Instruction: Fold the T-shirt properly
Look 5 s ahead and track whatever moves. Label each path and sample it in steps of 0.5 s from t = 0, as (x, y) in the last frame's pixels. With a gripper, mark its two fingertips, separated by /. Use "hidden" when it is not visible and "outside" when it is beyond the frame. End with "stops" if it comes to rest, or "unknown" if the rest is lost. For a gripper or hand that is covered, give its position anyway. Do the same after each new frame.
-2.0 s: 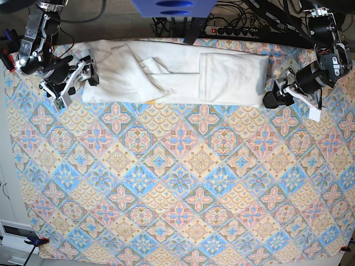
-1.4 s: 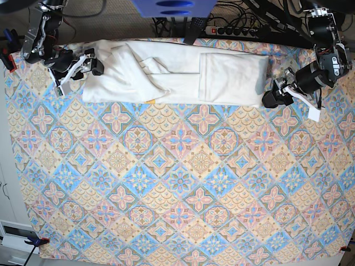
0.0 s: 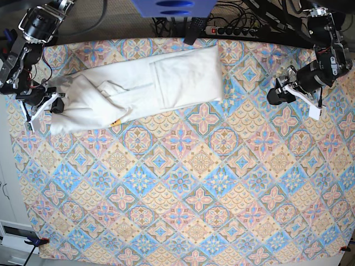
white T-shirt: (139, 90) (155, 88) (174, 84) (183, 84) (181, 84) (179, 84) (178, 85) (172, 89) (163, 97) (158, 101) (158, 101)
robot's left gripper: (278, 96)/(267, 99) (270, 91)/(264, 92) (269, 82)/(264, 84) (258, 81)/(252, 83) (245, 78)/(239, 78) (245, 78)/(239, 79) (220, 63)/(213, 62) (218, 76)/(212, 75) (211, 109)/(205, 108) (220, 107)/(202, 102) (200, 112)/(181, 109)
robot's right gripper: (63, 103)/(62, 103) (100, 103)/(98, 104) (149, 84)/(148, 87) (182, 84)/(181, 87) (181, 84)/(178, 98) (164, 102)/(157, 115) (157, 111)/(153, 117) (159, 110)/(155, 116) (155, 93)/(153, 100) (135, 111)/(131, 117) (132, 112)/(128, 119)

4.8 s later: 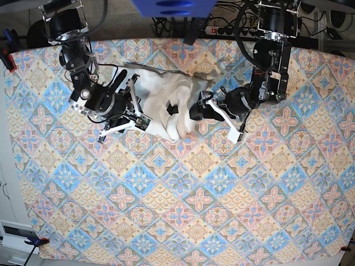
white T-shirt: (158, 101) (158, 101) (158, 101) (158, 101) (163, 102) (167, 102) (175, 100) (181, 99) stops
robot's left gripper: (213, 115)/(193, 113) (195, 110)/(176, 107) (177, 105)/(166, 103) (174, 101)/(172, 101) (194, 108)/(193, 108) (204, 94)/(203, 94) (221, 95)/(220, 95) (236, 94)/(223, 93) (227, 77)/(217, 75) (210, 65)/(205, 63) (236, 83)/(218, 80)
robot's right gripper: (132, 112)/(128, 119) (132, 112)/(128, 119) (132, 112)/(128, 119) (132, 112)/(128, 118) (132, 109)/(128, 116) (132, 109)/(129, 115) (120, 116)/(115, 122) (124, 128)/(120, 134) (128, 126)/(124, 131) (134, 134)/(132, 137) (134, 130)/(132, 133)

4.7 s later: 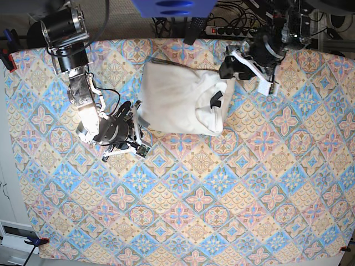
white T-shirt: (183, 99) (183, 99) (184, 100) (185, 101) (185, 102) (182, 103) (182, 103) (181, 103) (180, 103) (181, 101) (195, 96)
robot's left gripper: (235, 75)/(219, 72) (224, 84)/(208, 81) (199, 84)/(198, 84) (226, 96)/(225, 96) (217, 90)/(216, 90) (213, 90)/(211, 90) (210, 89)/(208, 89) (206, 89)/(204, 89) (206, 88)/(204, 88) (221, 83)/(219, 83) (237, 76)/(235, 76)
robot's right gripper: (134, 131)/(132, 134) (134, 131)/(132, 133) (133, 131)/(132, 133) (133, 131)/(131, 133) (139, 129)/(137, 131) (136, 109)/(134, 112) (135, 117)/(133, 120) (154, 114)/(153, 117) (154, 112)/(152, 114) (152, 115)/(151, 117) (152, 117)/(151, 119)

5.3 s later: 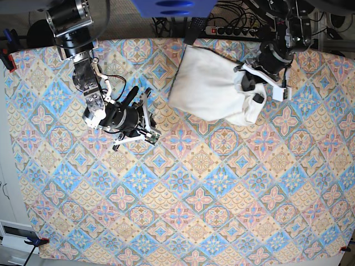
white T-shirt: (215, 88) (216, 88) (217, 89) (216, 88) (214, 88) (212, 89) (211, 89) (213, 89) (214, 91) (215, 97) (201, 110)
robot's left gripper: (246, 85)/(243, 86) (266, 76)/(249, 78) (273, 73)/(251, 75) (252, 102)/(247, 102) (227, 104)/(222, 105) (234, 108)/(229, 108) (248, 107)/(243, 107) (246, 79)/(241, 78) (245, 72)/(240, 72) (245, 92)/(241, 93) (222, 121)/(217, 121)
robot's right gripper: (146, 122)/(144, 124) (150, 118)/(148, 121) (166, 105)/(164, 108) (178, 102)/(176, 105) (182, 74)/(181, 77) (176, 67)/(175, 70) (175, 74)/(174, 77) (154, 104)/(153, 107) (166, 128)/(165, 131) (173, 106)/(172, 109) (150, 94)/(149, 96)

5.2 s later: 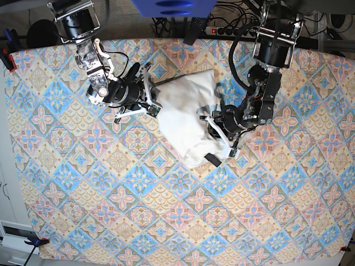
white T-shirt: (191, 116) (186, 121) (186, 121) (187, 113) (192, 106) (198, 99) (205, 93) (203, 95) (185, 114) (180, 115) (179, 114)
robot's left gripper: (211, 129)/(206, 128) (229, 117)/(224, 116) (209, 122)/(203, 120) (190, 95)/(185, 93) (215, 89)/(210, 88) (238, 86)/(233, 86) (234, 69)/(229, 67) (219, 64)/(214, 63) (189, 82)/(184, 81) (204, 66)/(198, 64) (278, 77)/(273, 78)
robot's right gripper: (146, 94)/(145, 97) (140, 97)/(138, 99) (123, 120)/(121, 122) (122, 120)/(120, 122) (148, 110)/(146, 113) (194, 103)/(192, 106) (203, 103)/(202, 106) (216, 112)/(214, 114) (223, 121)/(222, 124) (211, 120)/(210, 123) (201, 109)/(200, 110)

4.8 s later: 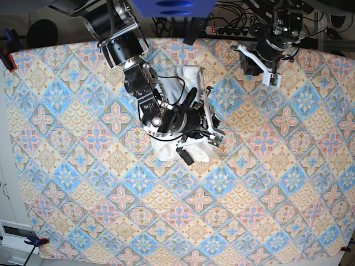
white T-shirt: (180, 114) (177, 114) (177, 115) (147, 122) (122, 128) (118, 128) (114, 128) (121, 130) (132, 133) stops
robot's left gripper: (251, 71)/(245, 70) (294, 78)/(289, 80) (299, 81)/(294, 82) (294, 88)/(289, 89) (278, 88)/(273, 89) (278, 90)/(273, 91) (275, 90)/(271, 91) (275, 89)/(271, 90) (275, 89)/(271, 90) (273, 86)/(269, 87) (278, 78)/(273, 78)
robot's right gripper: (208, 120)/(207, 122) (210, 99)/(209, 100) (198, 114)/(197, 115) (158, 125)/(157, 125) (133, 129)/(132, 130) (134, 130)/(133, 131) (120, 131)/(118, 132) (120, 145)/(118, 146) (143, 147)/(142, 148) (124, 142)/(123, 143) (95, 86)/(94, 87)

